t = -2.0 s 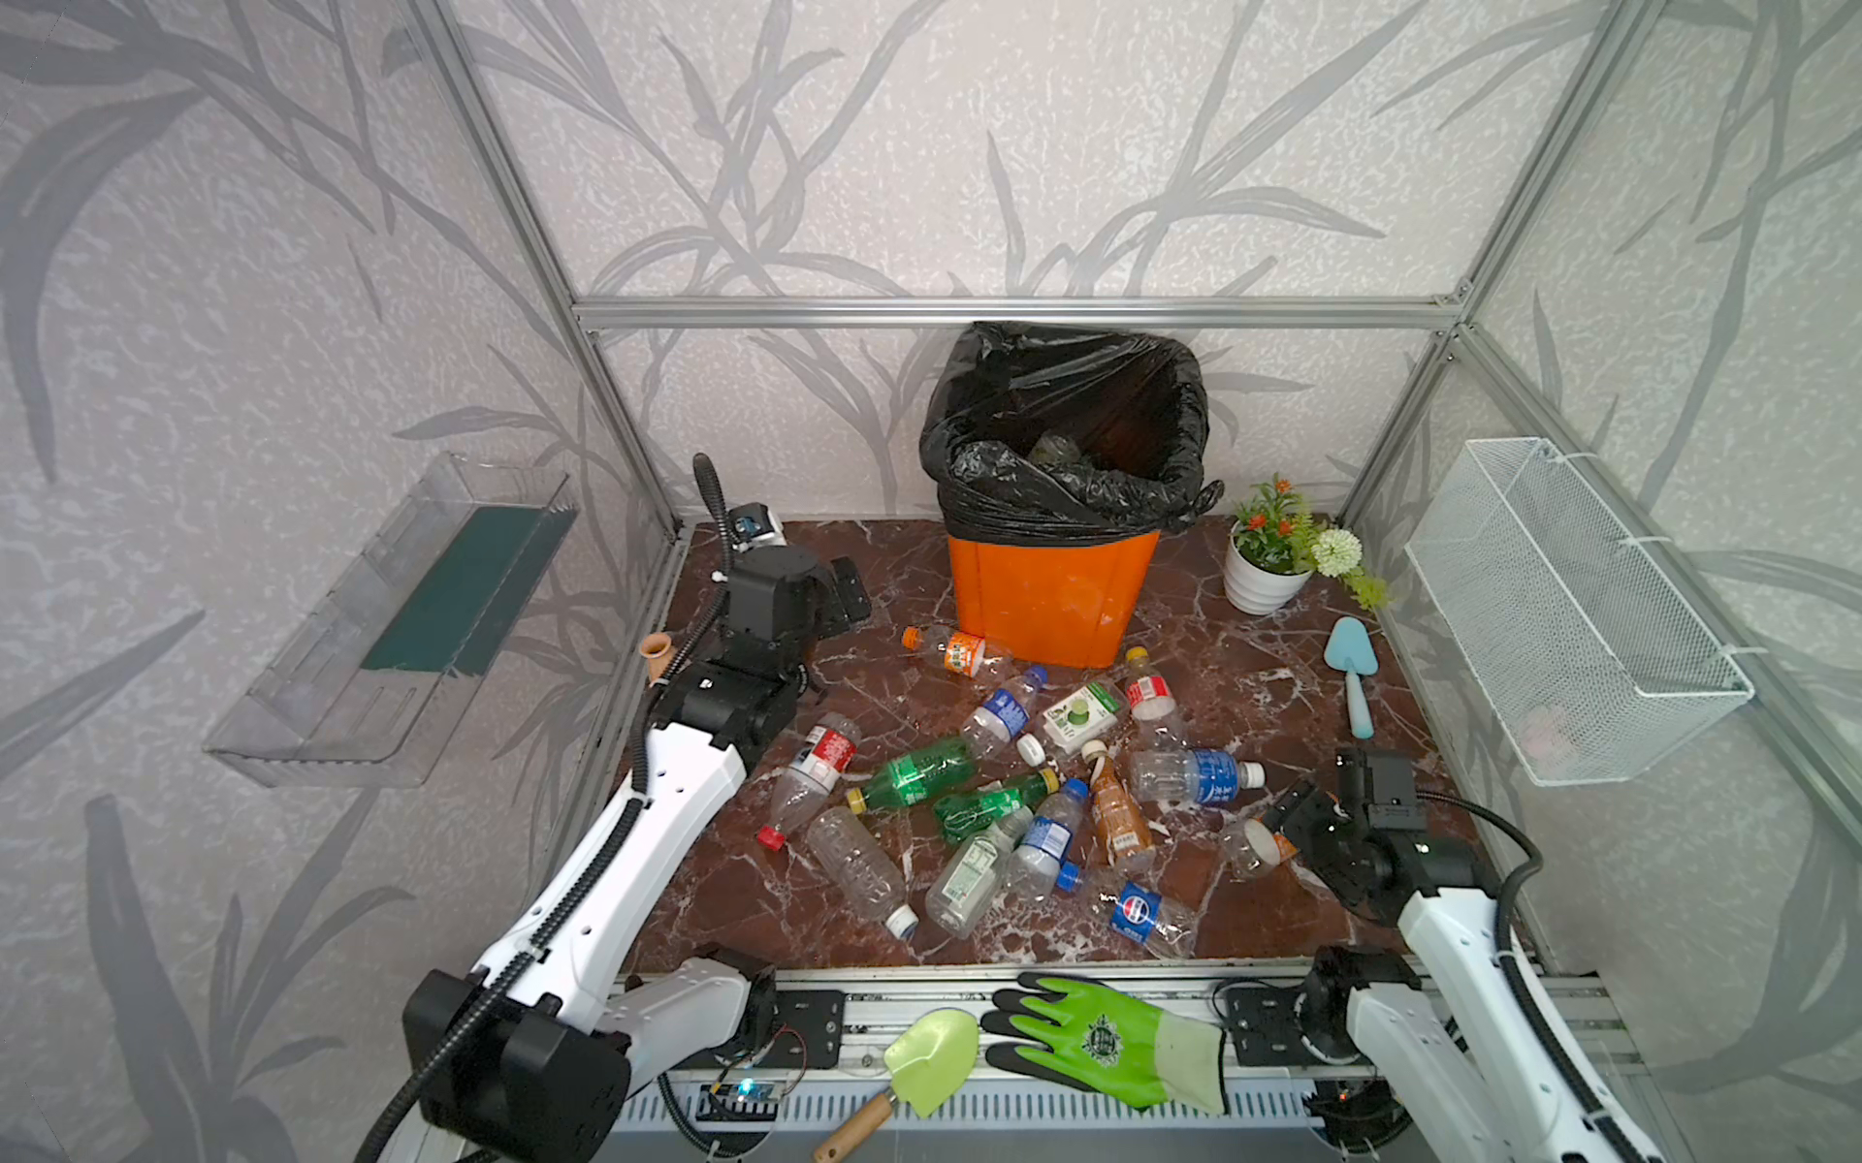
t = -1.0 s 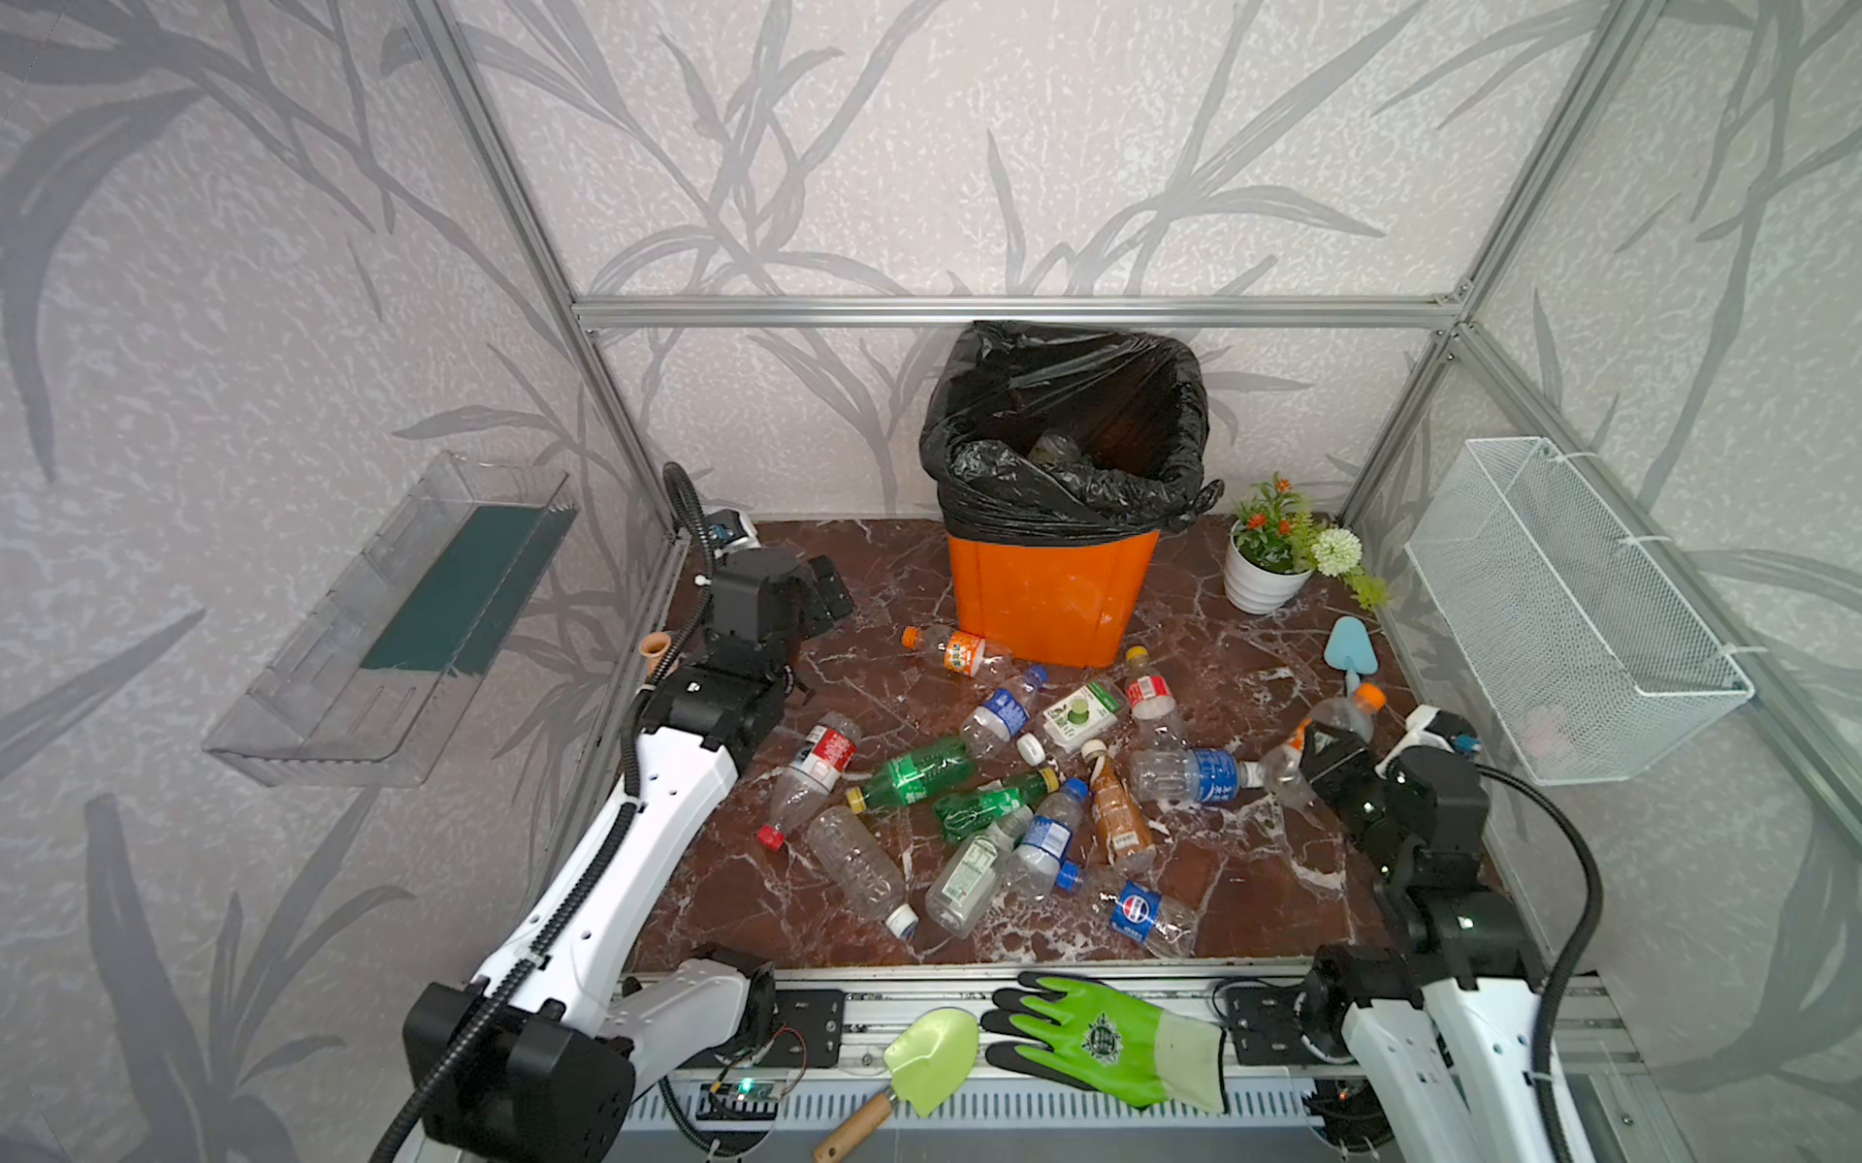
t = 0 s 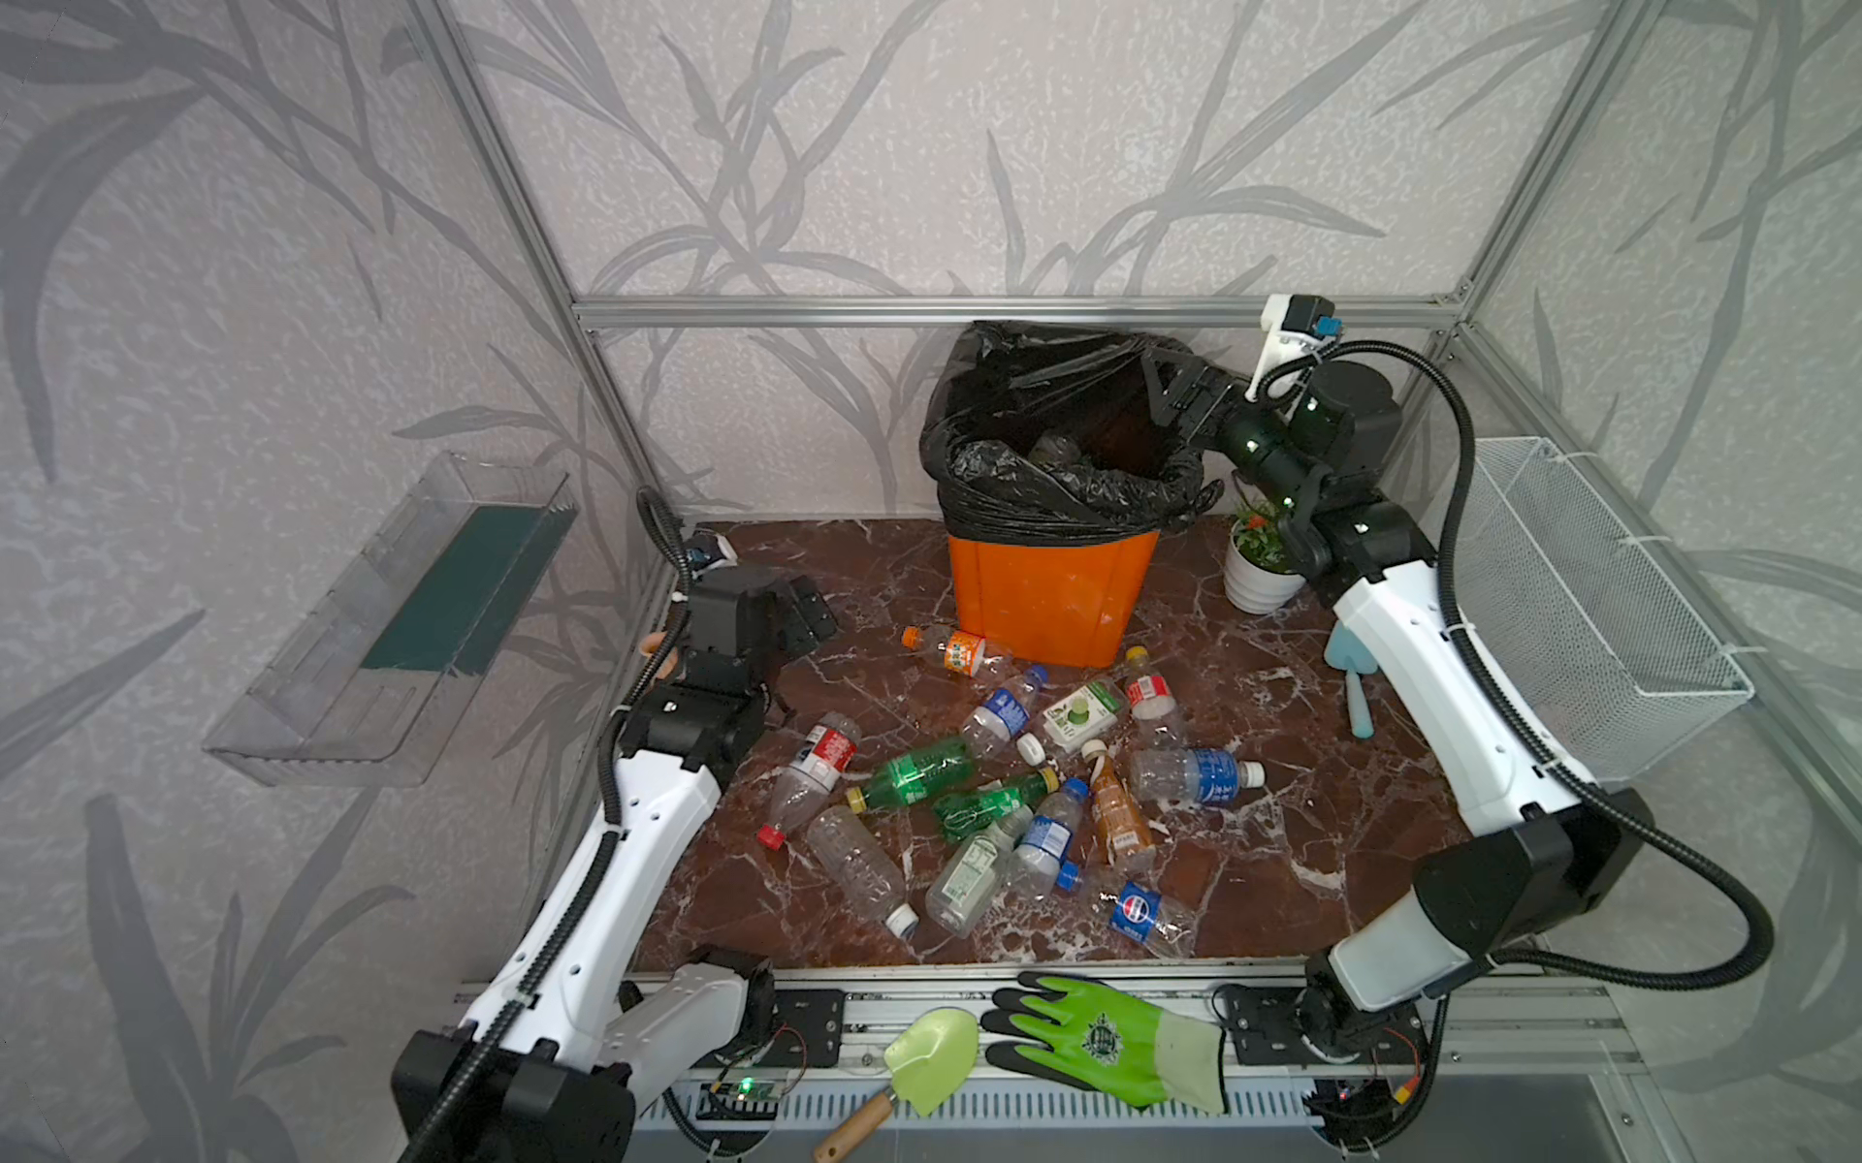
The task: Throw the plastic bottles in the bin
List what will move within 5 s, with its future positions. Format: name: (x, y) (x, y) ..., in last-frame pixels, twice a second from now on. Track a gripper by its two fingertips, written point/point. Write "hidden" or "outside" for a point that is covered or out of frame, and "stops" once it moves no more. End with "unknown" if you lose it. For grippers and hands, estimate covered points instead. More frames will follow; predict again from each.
cola bottle with red cap: (809, 776) (809, 776) (809, 776) (811, 778) (812, 771) (815, 753) (791, 663) (818, 385) hidden hidden hidden
robot's left gripper: (736, 624)/(810, 587) (721, 682)/(798, 644) (753, 777)/(823, 752) (773, 787)/(836, 772) (784, 780)/(840, 770) (791, 764)/(832, 757) (768, 661)/(807, 649) (714, 436)/(753, 425) (966, 332)/(1045, 326) (855, 458)/(940, 454) (770, 650)/(846, 624)
robot's right gripper: (1147, 351)/(1202, 370) (1237, 457)/(1300, 470) (1252, 612)/(1309, 646) (1249, 618)/(1308, 654) (1251, 617)/(1307, 655) (1254, 620)/(1310, 659) (1257, 621)/(1314, 660) (1265, 620)/(1321, 658) (1287, 627)/(1345, 667) (1274, 633)/(1330, 672) (1202, 643)/(1250, 673)

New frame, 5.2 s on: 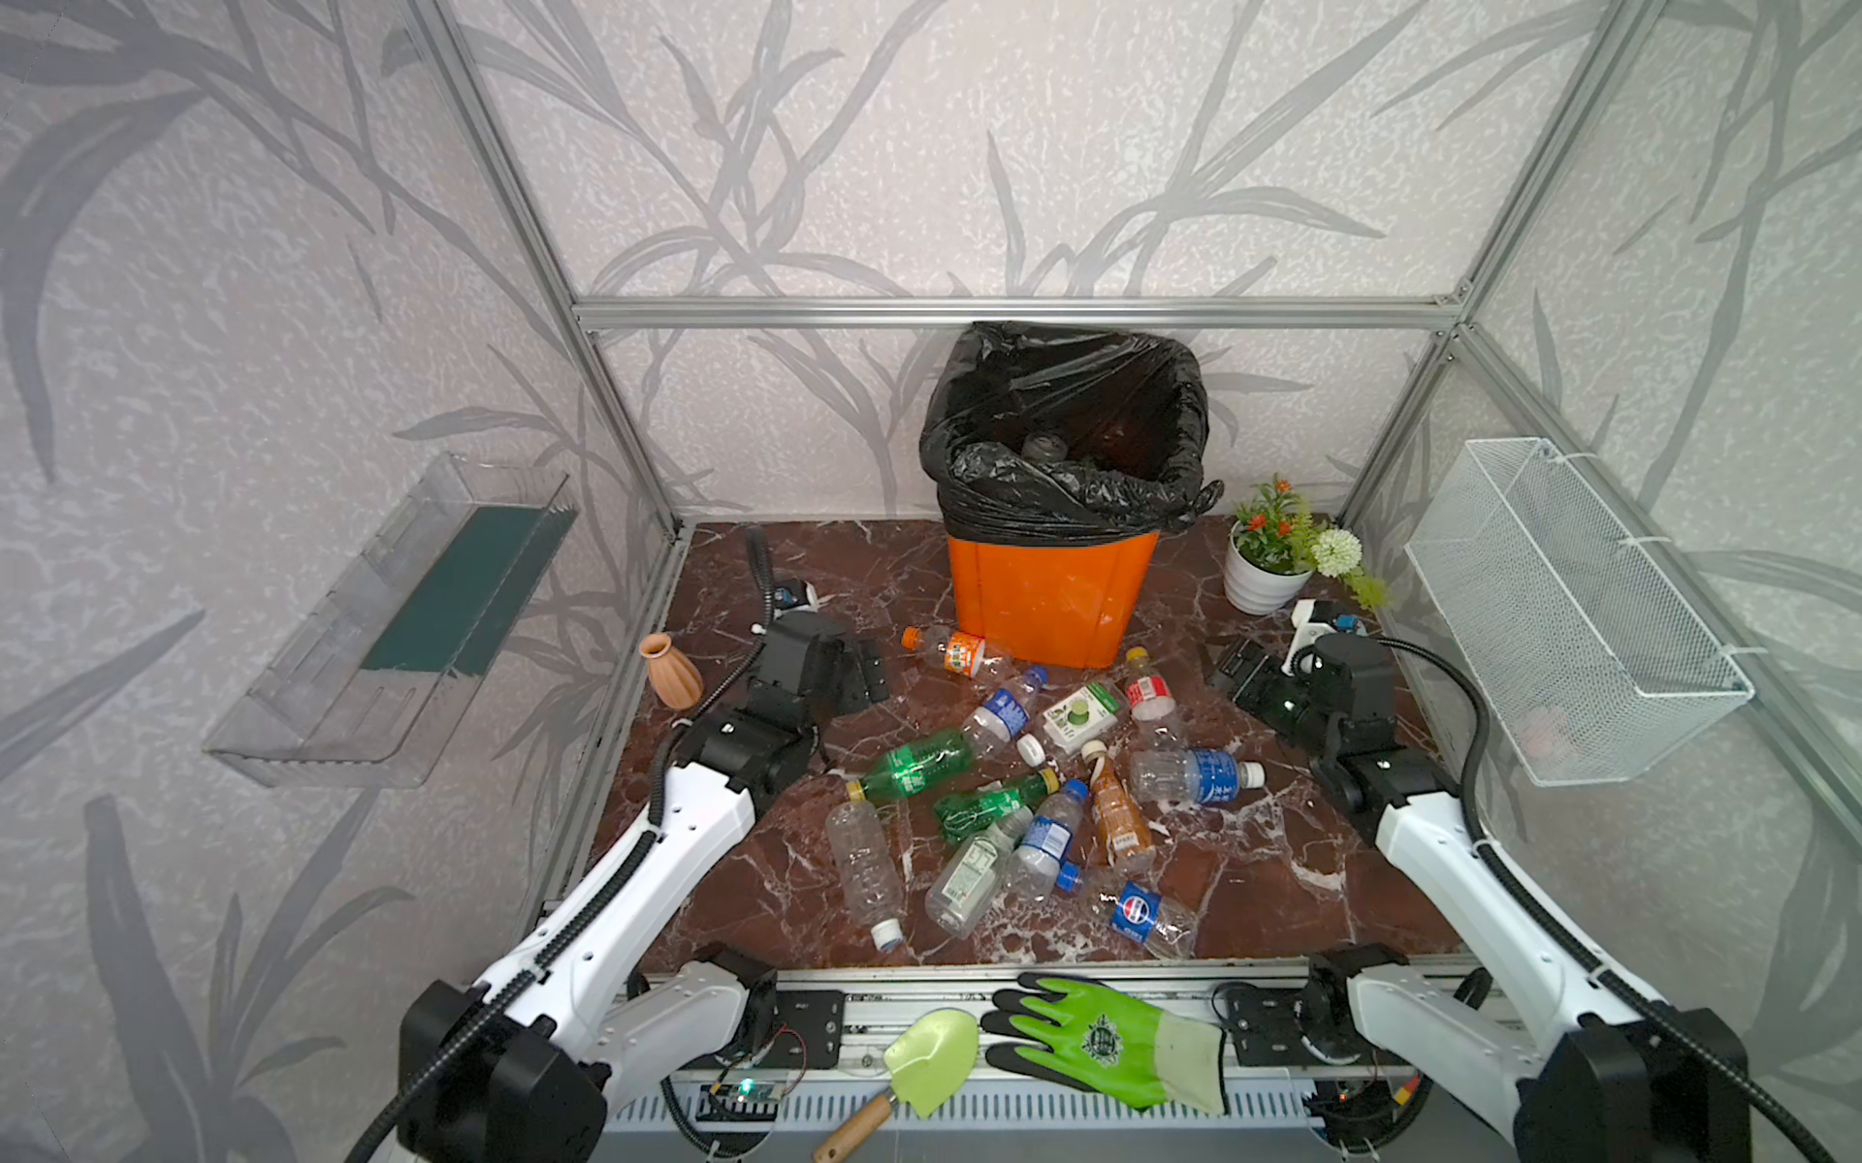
unlabelled clear bottle with white cap: (867, 866) (873, 866) (876, 865) (863, 835) (788, 650) (736, 474) hidden hidden hidden hidden hidden
robot's left gripper: (798, 667)/(873, 650) (787, 816)/(857, 785) (829, 866)/(892, 834) (841, 847)/(881, 823) (740, 640)/(785, 621) (874, 301)/(939, 292) (948, 370)/(1037, 374) (867, 499)/(956, 509) (910, 714)/(979, 744) (933, 810)/(992, 844) (946, 845)/(999, 882)
robot's right gripper: (1200, 642)/(1247, 673) (1198, 641)/(1246, 672) (1194, 641)/(1241, 672) (1194, 640)/(1242, 670) (1195, 639)/(1242, 670) (1220, 625)/(1274, 653) (1231, 631)/(1291, 655) (1215, 645)/(1272, 671) (1202, 649)/(1255, 677) stops

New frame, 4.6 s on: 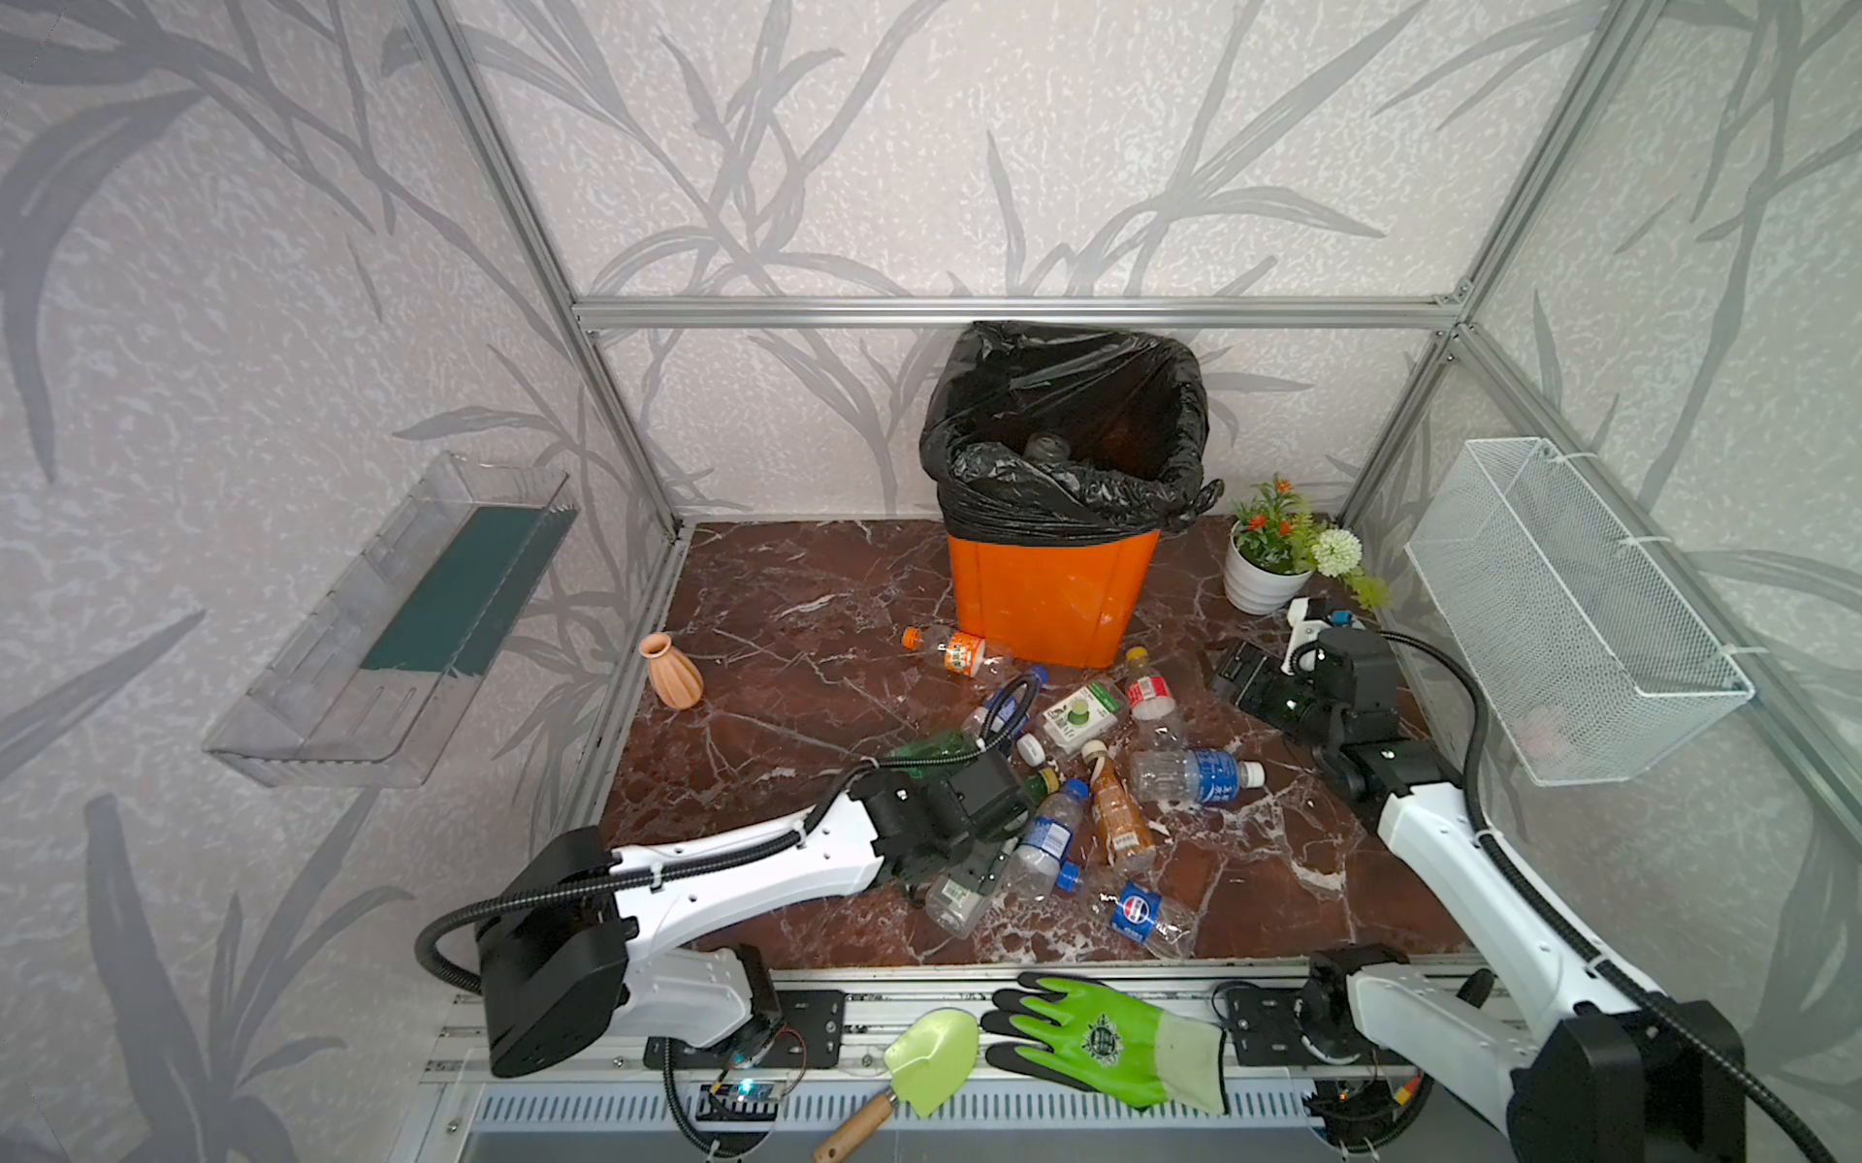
square clear bottle with pale green label: (975, 875) (974, 874) (973, 862) (965, 784) (936, 590) (973, 402) (1053, 378) hidden hidden hidden hidden
red-label bottle with yellow cap: (1152, 701) (1152, 701) (1152, 701) (1152, 701) (1152, 701) (1152, 701) (1152, 701) (1152, 701) (1152, 701) (1154, 694) (1181, 660)
robot's left gripper: (937, 819)/(994, 854) (946, 848)/(999, 885) (950, 854)/(988, 883) (967, 799)/(1003, 824) (899, 607)/(947, 633) (966, 311)/(1041, 337) (973, 378)/(1066, 416) (864, 477)/(962, 503) (769, 593)/(864, 590) stops
robot's right gripper: (1200, 648)/(1252, 676) (1200, 648)/(1252, 676) (1200, 648)/(1252, 676) (1201, 645)/(1252, 673) (1204, 641)/(1255, 670) (1219, 641)/(1269, 671) (1209, 654)/(1263, 678) (1140, 671)/(1198, 676) (1133, 704)/(1184, 699) (1128, 714)/(1172, 708) (1146, 676)/(1182, 673)

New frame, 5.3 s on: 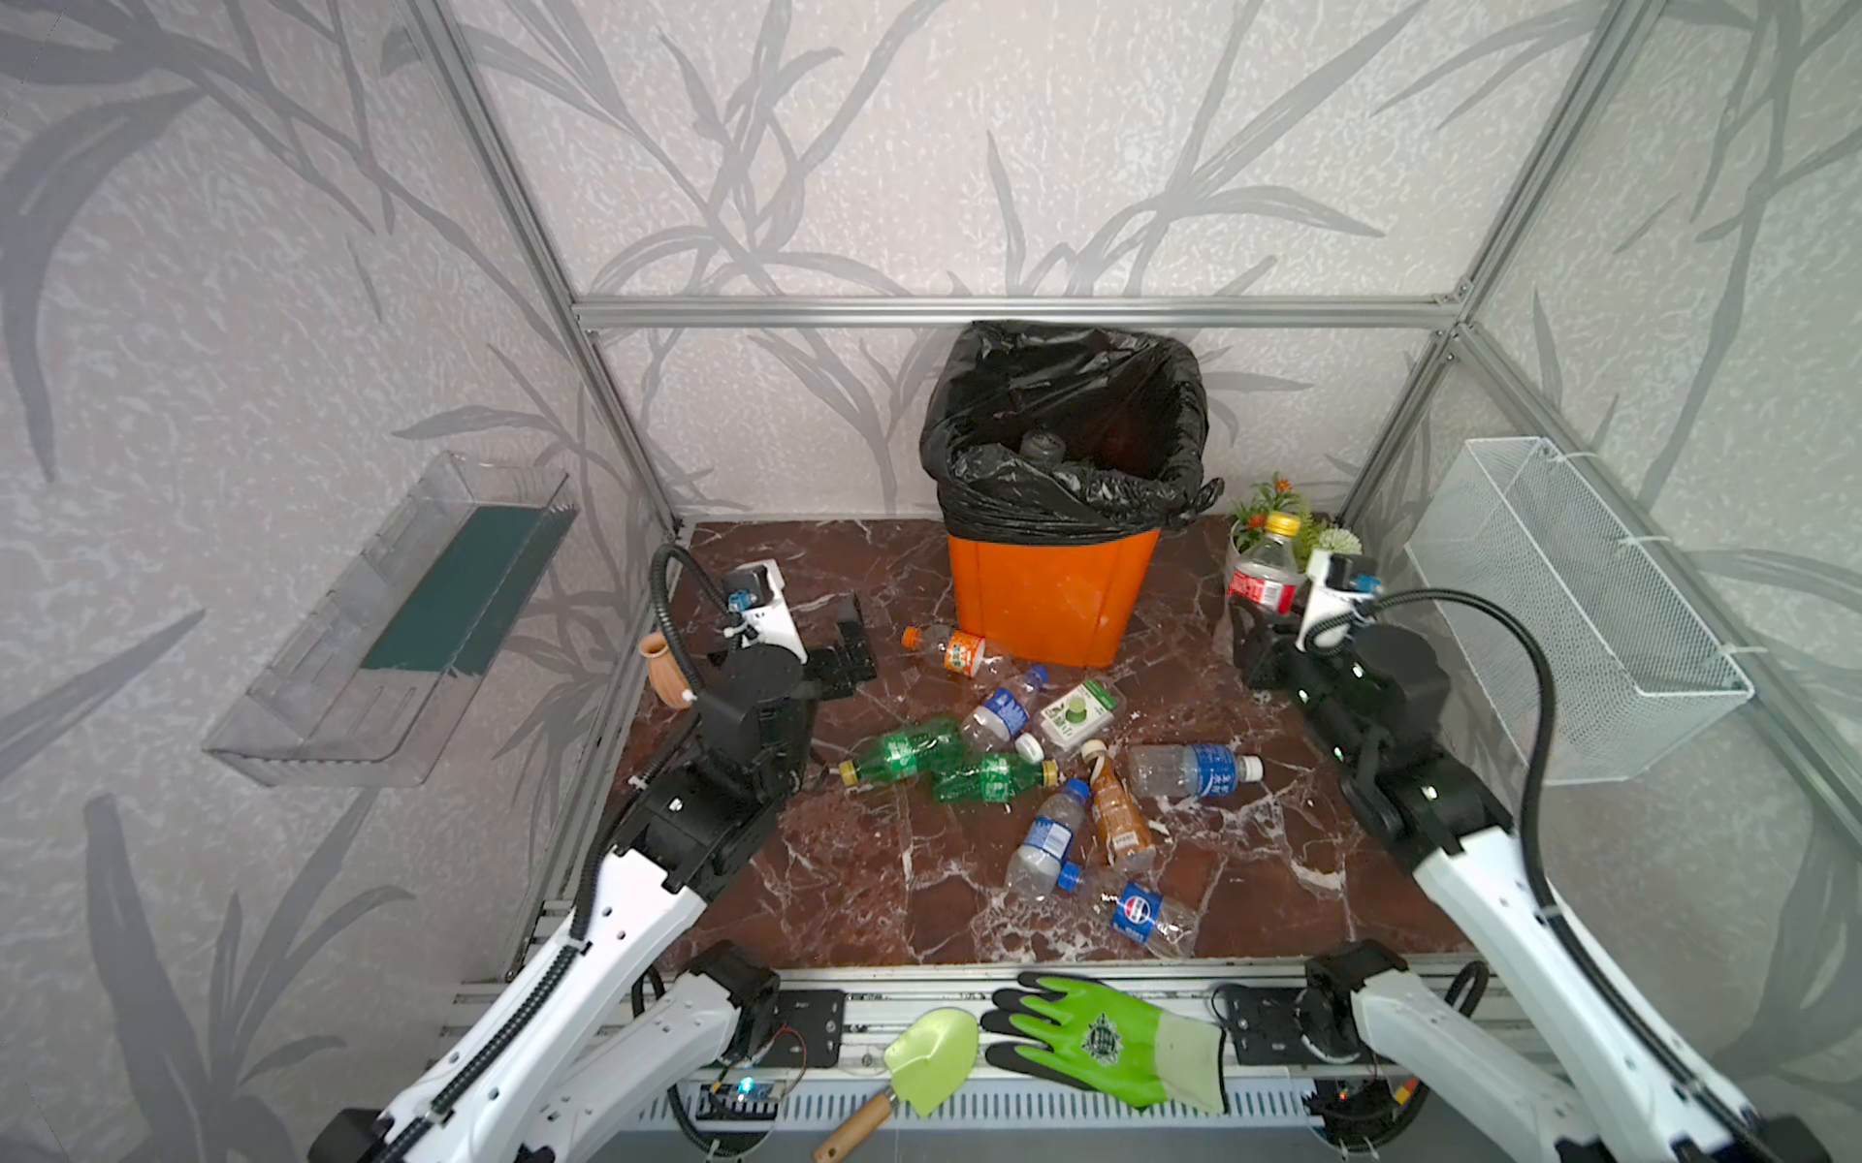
red-label bottle with yellow cap: (1257, 590) (1338, 340) hidden hidden hidden hidden hidden hidden hidden hidden hidden
brown coffee bottle: (1117, 811) (1117, 811) (1117, 811) (1117, 811) (1117, 811) (1117, 811) (1116, 811) (1130, 769) (1178, 659) (1322, 478) (1047, 451)
robot's left gripper: (766, 614)/(854, 599) (780, 634)/(862, 616) (781, 643)/(862, 624) (784, 647)/(864, 629) (824, 654)/(902, 648) (831, 654)/(908, 650) (832, 654)/(909, 650) (830, 655)/(907, 650) (823, 655)/(900, 646) stops
robot's right gripper: (1229, 600)/(1267, 602) (1288, 364)/(1329, 361) (1157, 400)/(1234, 394) (1195, 545)/(1270, 552) (1172, 691)/(1229, 708) (1111, 793)/(1169, 796) (1100, 827)/(1155, 823) (1097, 823)/(1139, 818) (1152, 701)/(1189, 693) (1270, 494)/(1322, 478) (1083, 399)/(1159, 381)

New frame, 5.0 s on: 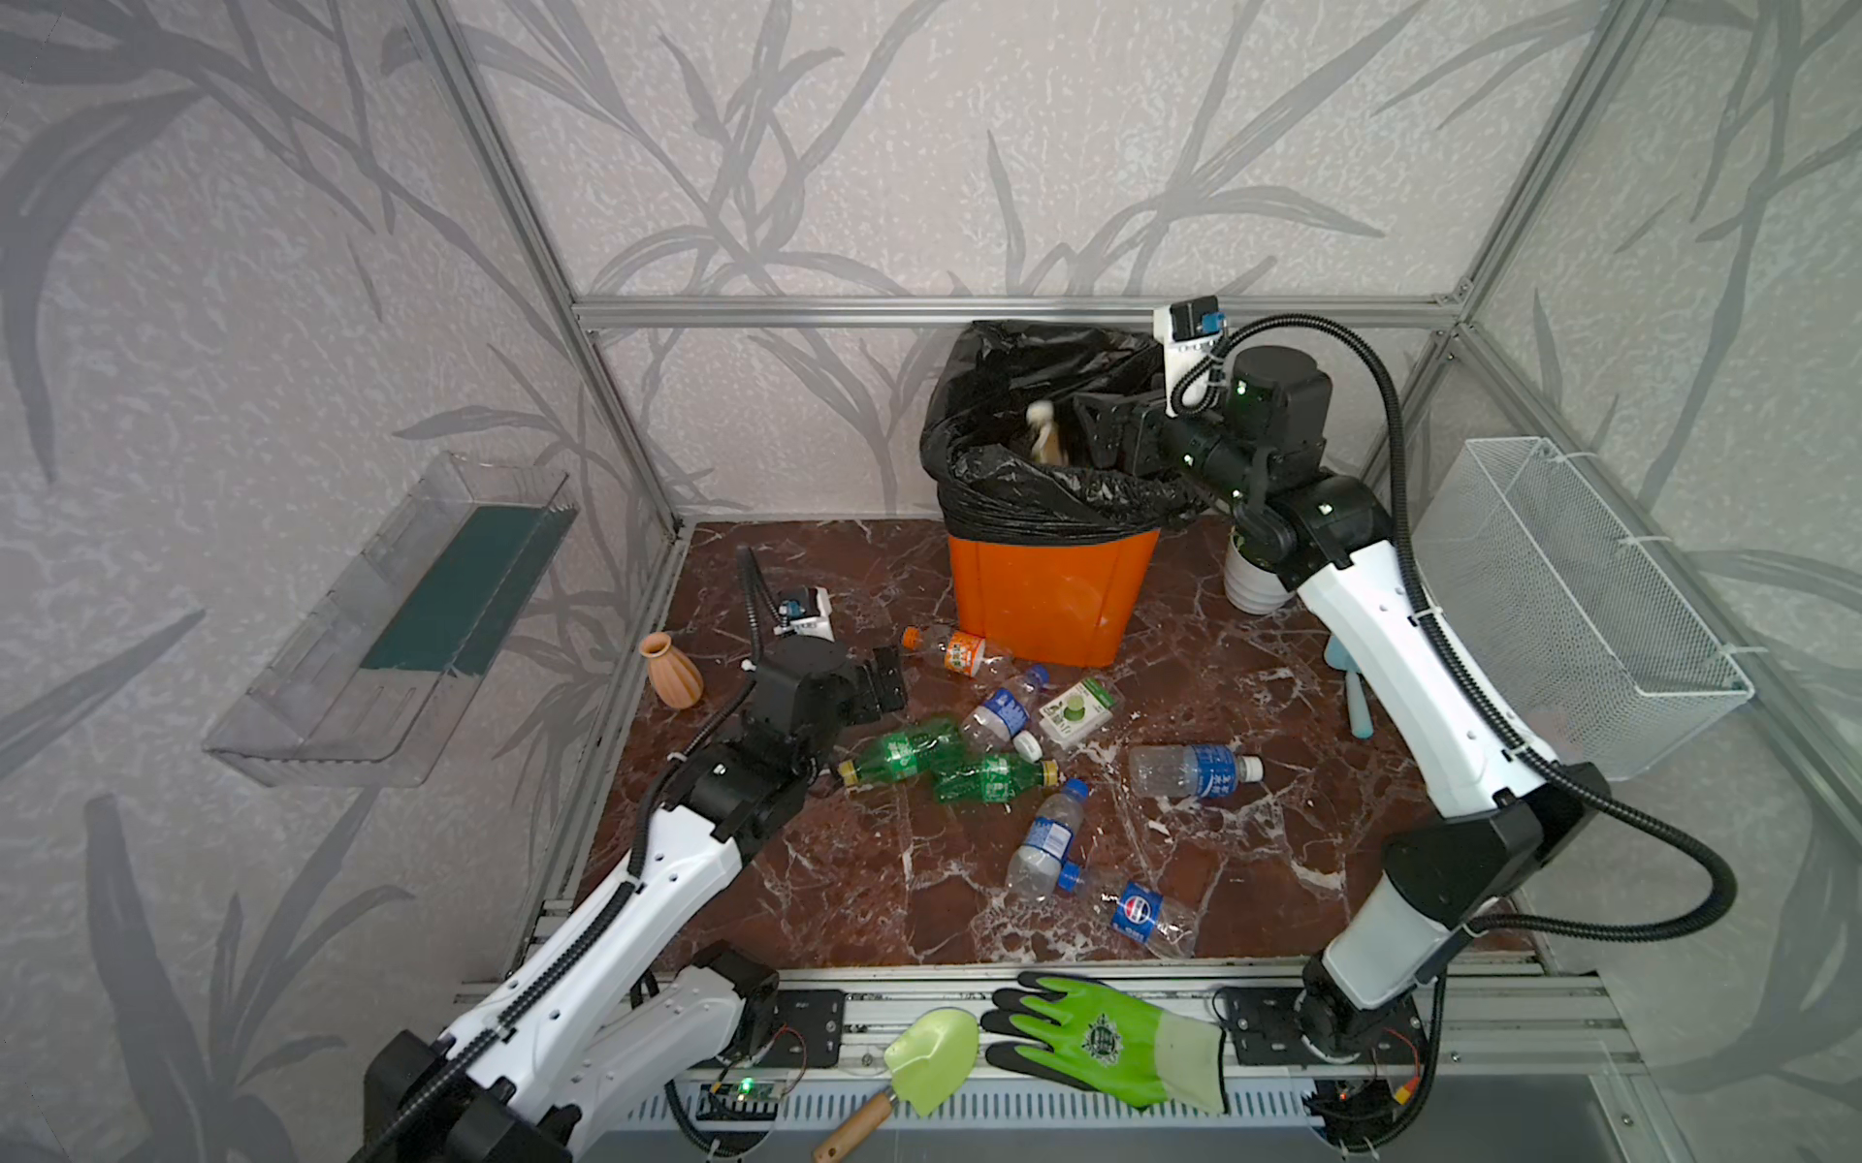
Pepsi bottle with blue cap: (1132, 910) (1132, 910) (1132, 910) (1132, 910) (1132, 910) (1132, 908) (1135, 887) (1168, 763) (1239, 555) (1091, 416) hidden
robot's left gripper: (816, 660)/(893, 647) (818, 660)/(896, 650) (827, 663)/(905, 658) (829, 658)/(907, 655) (829, 657)/(907, 654) (829, 658)/(907, 654) (830, 659)/(907, 655) (827, 658)/(904, 651) (829, 659)/(906, 652) (830, 653)/(908, 647) (862, 662)/(941, 670)
robot's right gripper: (1079, 395)/(1154, 376) (1213, 444)/(1307, 429) (1155, 716)/(1221, 695) (1116, 892)/(1171, 847) (1110, 929)/(1164, 878) (1109, 939)/(1153, 894) (1116, 921)/(1145, 891) (1147, 769)/(1181, 747) (1202, 557)/(1256, 530) (1082, 395)/(1163, 363) (1215, 443)/(1312, 421)

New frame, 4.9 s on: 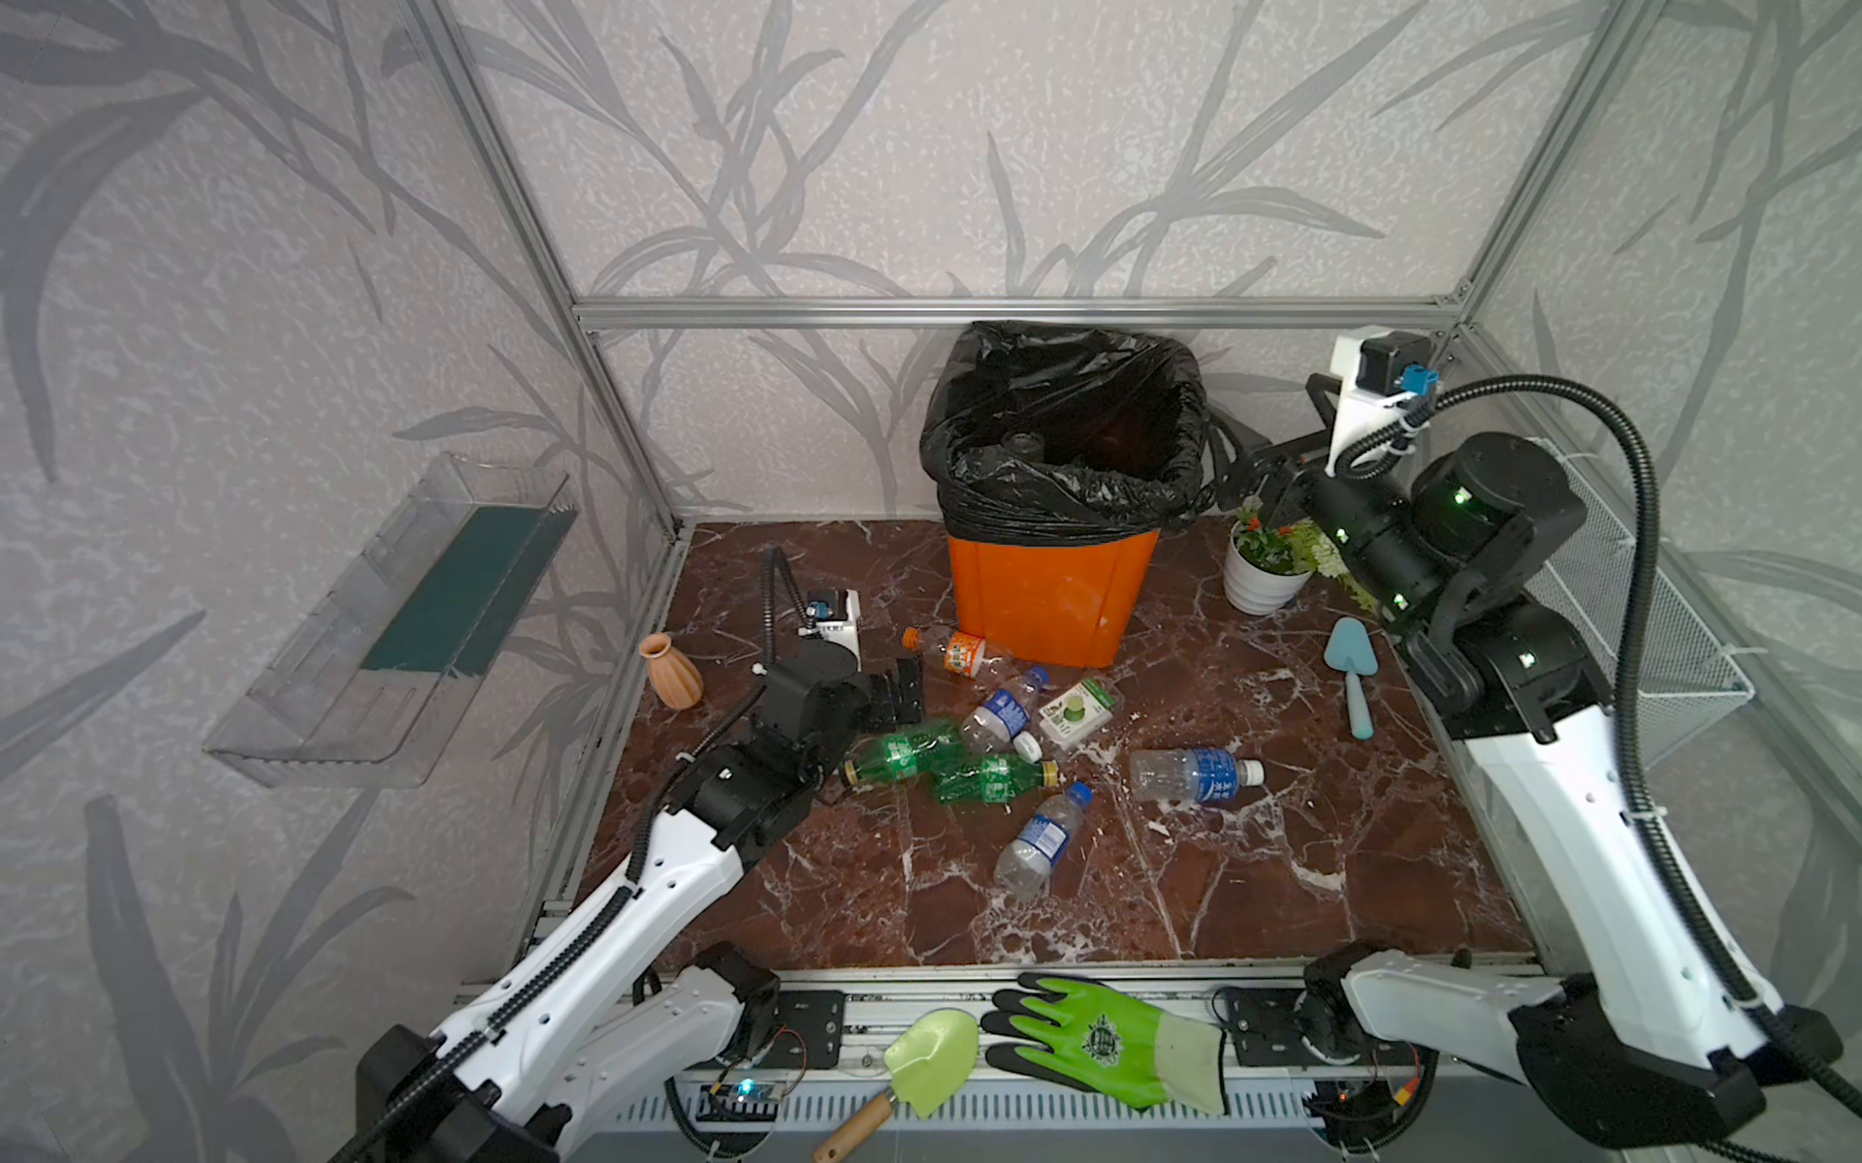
water bottle with blue cap: (1042, 840) (1042, 840) (1042, 840) (1053, 834) (1062, 828) (1077, 782) hidden hidden hidden hidden hidden
robot's left gripper: (842, 656)/(921, 657) (962, 725)/(1032, 768) (1018, 795)/(1070, 850) (1029, 830)/(1073, 879) (1040, 842)/(1072, 877) (1063, 824)/(1085, 848) (999, 597)/(1034, 619) (1002, 299)/(1064, 319) (1038, 375)/(1118, 405) (934, 501)/(1020, 533) (895, 610)/(974, 635)
robot's right gripper: (1207, 408)/(1307, 379) (1253, 594)/(1335, 605) (1275, 639)/(1349, 666) (1281, 638)/(1353, 668) (1284, 636)/(1354, 668) (1283, 630)/(1351, 664) (1285, 631)/(1349, 666) (1300, 629)/(1365, 664) (1296, 636)/(1362, 669) (1248, 631)/(1295, 667) (1217, 677)/(1264, 721)

